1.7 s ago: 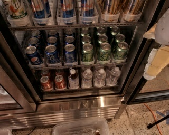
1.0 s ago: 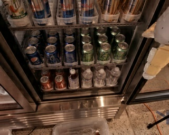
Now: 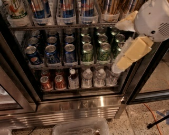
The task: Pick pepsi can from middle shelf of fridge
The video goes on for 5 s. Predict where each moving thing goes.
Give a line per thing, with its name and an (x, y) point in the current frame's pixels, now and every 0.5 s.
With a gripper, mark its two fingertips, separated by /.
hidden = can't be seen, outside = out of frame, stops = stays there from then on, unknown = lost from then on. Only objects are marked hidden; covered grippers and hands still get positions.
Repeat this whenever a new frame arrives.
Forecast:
robot gripper: (114, 71)/(116, 25) (110, 70)/(112, 23) (108, 75)/(112, 31) (108, 83)/(113, 43) (106, 88)/(112, 51) (100, 89)/(109, 53) (98, 89)/(109, 53) (96, 88)/(110, 55) (95, 82)/(116, 56) (97, 76)/(123, 56) (98, 76)/(125, 58)

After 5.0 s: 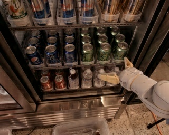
robot gripper: (98, 76)/(125, 58) (92, 79)/(119, 62) (85, 82)/(113, 65) (78, 86)/(107, 69) (71, 89)/(100, 71) (63, 93)/(92, 73) (52, 100)/(83, 75) (38, 102)/(71, 73) (31, 96)/(64, 68) (28, 91)/(62, 66) (26, 87)/(59, 63)

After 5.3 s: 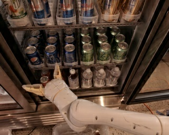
robot gripper: (22, 86)/(57, 64) (15, 85)/(52, 64) (13, 85)/(50, 64) (14, 80)/(50, 60) (15, 78)/(50, 59) (21, 72)/(43, 60) (22, 71)/(42, 60) (21, 71)/(43, 60) (23, 70)/(40, 61) (24, 68)/(39, 61) (25, 67)/(39, 60)

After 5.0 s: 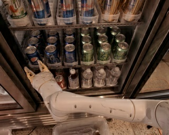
robot gripper: (25, 67)/(39, 60) (25, 67)/(41, 59) (24, 67)/(44, 57) (24, 64)/(44, 56) (25, 62)/(43, 54) (25, 60)/(43, 53) (25, 58)/(43, 52) (25, 58)/(43, 51) (25, 57)/(42, 51) (26, 57)/(42, 51) (27, 56)/(43, 51)

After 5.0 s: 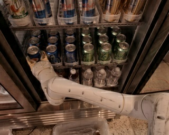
blue pepsi can: (35, 55) (34, 54) (34, 53) (33, 52) (31, 51) (34, 54) (40, 60) (48, 65) (57, 71) (66, 76) (72, 80)
robot gripper: (27, 56)/(43, 51) (26, 56)/(42, 50) (26, 55)/(42, 49) (25, 55)/(41, 47) (22, 55)/(39, 46) (25, 60)/(41, 49) (32, 67)/(48, 55) (38, 73)/(56, 60) (48, 79)/(65, 66) (56, 84)/(74, 70) (61, 89)/(81, 73)

